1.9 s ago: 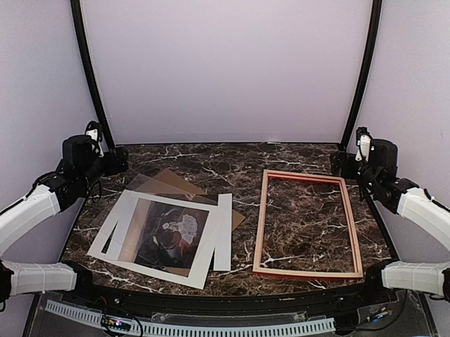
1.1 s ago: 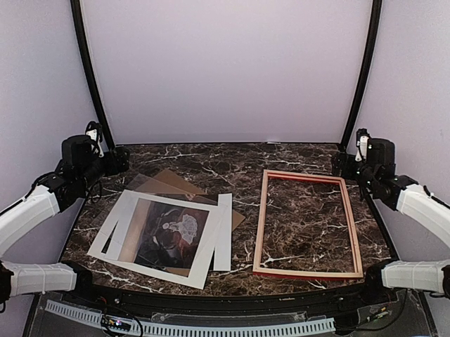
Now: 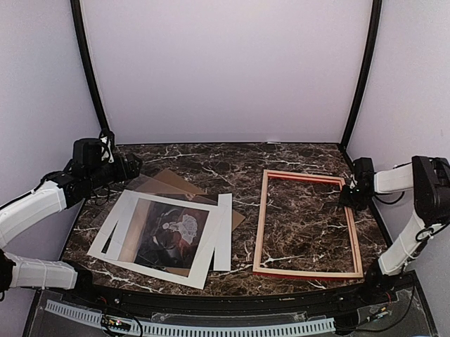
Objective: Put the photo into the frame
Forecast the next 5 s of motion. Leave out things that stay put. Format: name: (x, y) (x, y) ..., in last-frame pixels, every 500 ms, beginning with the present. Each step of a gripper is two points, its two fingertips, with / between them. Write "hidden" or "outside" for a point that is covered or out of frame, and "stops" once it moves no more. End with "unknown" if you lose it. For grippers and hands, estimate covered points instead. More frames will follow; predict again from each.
wooden picture frame: (307, 220) (295, 209) (293, 202) (289, 207) stops
robot's left gripper: (118, 168)/(142, 161) (121, 170)/(144, 164) (123, 175)/(147, 170) (122, 186)/(146, 181) (116, 200)/(141, 194) (114, 226)/(138, 218) (118, 243)/(139, 231) (120, 245)/(139, 233) (123, 237)/(141, 225) (127, 217)/(146, 205) (119, 215)/(140, 204)
robot's right gripper: (340, 201)/(350, 204) (336, 193)/(341, 195) (330, 185)/(334, 186) (322, 184)/(326, 184) (307, 183)/(327, 181) (233, 171)/(251, 164) (190, 203)/(205, 196) (193, 204)/(208, 197) (202, 207)/(214, 202) (207, 214)/(217, 212) (195, 187)/(207, 186)

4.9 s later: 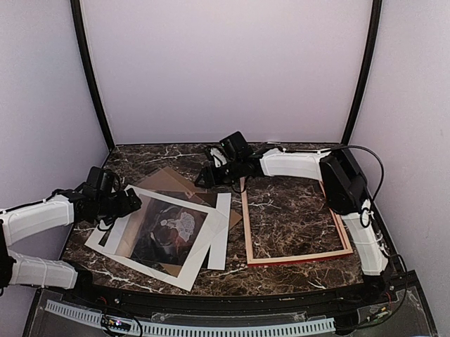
clear plastic sheet: (163, 215) (163, 215) (163, 215) (163, 215) (163, 215) (164, 214) (164, 211) (167, 207) (169, 204) (168, 189) (159, 174)
robot's left gripper: (119, 213)/(141, 202) (119, 226)/(141, 214) (123, 232)/(143, 219) (120, 237)/(140, 222) (121, 240)/(140, 225) (126, 232)/(143, 216) (128, 217)/(142, 200) (134, 203)/(145, 188) (138, 194)/(139, 194) (139, 174)/(139, 174) (136, 144)/(137, 143)
robot's right gripper: (196, 186)/(208, 185) (193, 193)/(205, 192) (195, 200)/(205, 200) (197, 203)/(208, 203) (197, 203)/(207, 203) (205, 208)/(214, 209) (207, 210)/(217, 210) (207, 211)/(216, 211) (206, 212)/(216, 212) (224, 197)/(241, 197) (241, 221)/(258, 219)

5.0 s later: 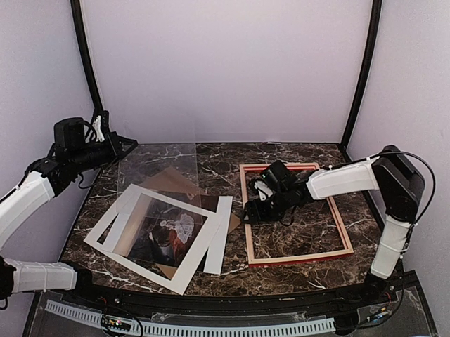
wooden picture frame: (290, 210) (279, 214) (273, 216) (269, 217) (266, 218) stops
clear plastic sheet: (159, 175) (158, 155) (185, 163) (223, 182) (257, 200) (267, 206) (269, 211) (269, 213) (269, 215) stops
white mat border: (156, 232) (145, 232) (139, 233) (135, 233) (132, 234) stops
photo with white margins: (169, 227) (156, 227) (150, 227) (146, 227) (143, 227) stops
brown backing board: (174, 217) (160, 218) (154, 219) (150, 219) (146, 219) stops
robot's left gripper: (136, 144)/(137, 143) (137, 136)/(137, 136) (138, 121)/(138, 120) (170, 128)/(170, 128) (229, 174)/(229, 173) (247, 186)/(247, 186) (249, 194)/(249, 193) (247, 201)/(247, 200) (247, 203)/(248, 202) (246, 212)/(249, 209) (242, 211)/(242, 211)
robot's right gripper: (241, 221)/(258, 219) (225, 233)/(241, 230) (215, 232)/(233, 228) (280, 198)/(300, 199) (315, 186)/(334, 191) (322, 186)/(340, 192) (319, 186)/(336, 192) (312, 193)/(328, 199) (303, 196)/(318, 202) (297, 193)/(311, 198) (296, 194)/(312, 198)

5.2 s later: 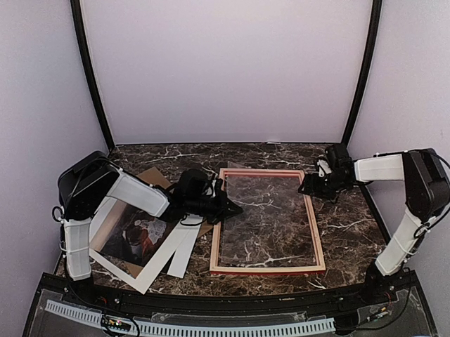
clear plastic sheet: (266, 216) (265, 216) (266, 213) (267, 205) (278, 194) (274, 204) (267, 213) stops
robot's left gripper: (241, 211)/(241, 211) (238, 210)/(238, 210) (237, 211)/(237, 210) (242, 196)/(242, 196) (261, 161)/(262, 161) (252, 197)/(252, 196) (243, 207)/(243, 207) stops
robot's right gripper: (299, 191)/(315, 195) (301, 186)/(318, 190) (301, 188)/(318, 191) (303, 186)/(320, 189) (329, 157)/(346, 163) (325, 161)/(343, 167) (304, 184)/(321, 188) (299, 185)/(320, 191) stops

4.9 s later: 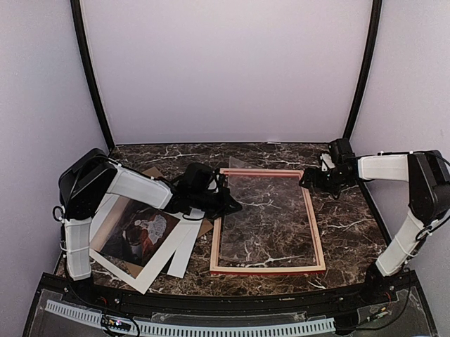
robot's right gripper: (299, 184)/(321, 188) (300, 184)/(321, 189) (299, 185)/(321, 189) (299, 185)/(321, 189) (299, 185)/(321, 190) (299, 185)/(321, 189) (299, 185)/(321, 189) (299, 185)/(321, 189) (299, 185)/(321, 190) (299, 185)/(321, 190) (291, 187)/(312, 191)

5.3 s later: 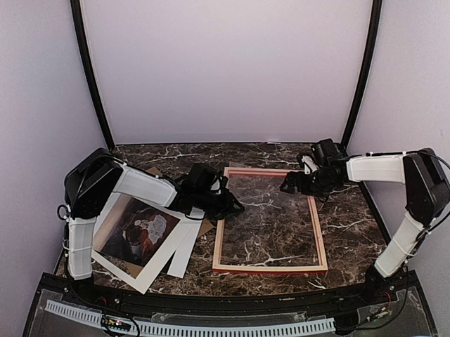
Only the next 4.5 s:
wooden picture frame: (269, 218) (269, 218) (269, 218) (269, 218) (269, 218) (269, 218) (269, 218) (271, 217) (275, 215) (278, 214)
clear plastic sheet: (269, 216) (269, 216) (269, 216) (269, 216) (269, 217) (269, 218) (269, 218) (271, 217) (275, 215) (278, 214)
robot's left gripper: (239, 213)/(244, 210) (239, 213)/(244, 210) (238, 215)/(245, 211) (232, 212)/(240, 208) (223, 206)/(233, 203) (213, 203)/(226, 199) (196, 190)/(221, 189) (173, 180)/(198, 179) (154, 185)/(180, 183) (127, 204)/(149, 195)
robot's right gripper: (281, 189)/(301, 192) (272, 195)/(292, 199) (272, 197)/(292, 201) (273, 198)/(293, 200) (273, 198)/(293, 200) (275, 198)/(295, 200) (297, 193)/(318, 194) (306, 204)/(318, 204) (312, 202)/(319, 203) (309, 193)/(324, 194)

